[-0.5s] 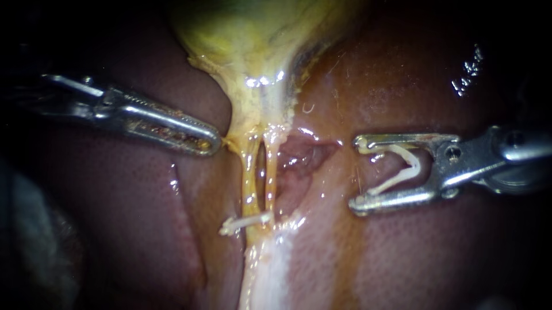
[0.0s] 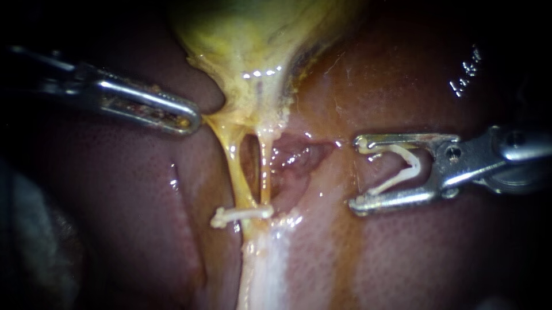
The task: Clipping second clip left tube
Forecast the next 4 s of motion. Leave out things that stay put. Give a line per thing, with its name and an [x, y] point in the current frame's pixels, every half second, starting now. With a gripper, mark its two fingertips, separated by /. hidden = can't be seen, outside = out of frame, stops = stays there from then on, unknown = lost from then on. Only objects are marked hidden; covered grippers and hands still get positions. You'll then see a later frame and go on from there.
white surgical clip: [394, 168] [351, 181] [309, 194] [275, 196] [267, 192] [242, 195] [229, 220] [229, 225] [224, 222]
white surgical clip: [241, 215] [239, 212] [237, 209] [237, 208] [240, 207] [235, 207] [226, 221] [225, 228] [223, 232]
yellow tissue tube: [239, 174] [236, 172] [232, 170] [231, 169] [231, 168] [231, 167] [223, 177] stops
left gripper: [201, 120]/[198, 126] [196, 115]/[194, 121] [191, 111]/[189, 117] [190, 110]/[188, 116] [192, 111]/[190, 117] [193, 113]/[191, 119] stops
right gripper: [355, 142]/[350, 207] [315, 157]/[308, 220] [274, 172]/[267, 233] [248, 178]/[237, 233] [240, 173]/[229, 226] [213, 177]/[203, 230] [192, 203]/[185, 260] [190, 211]/[184, 263] [185, 220]/[181, 242]

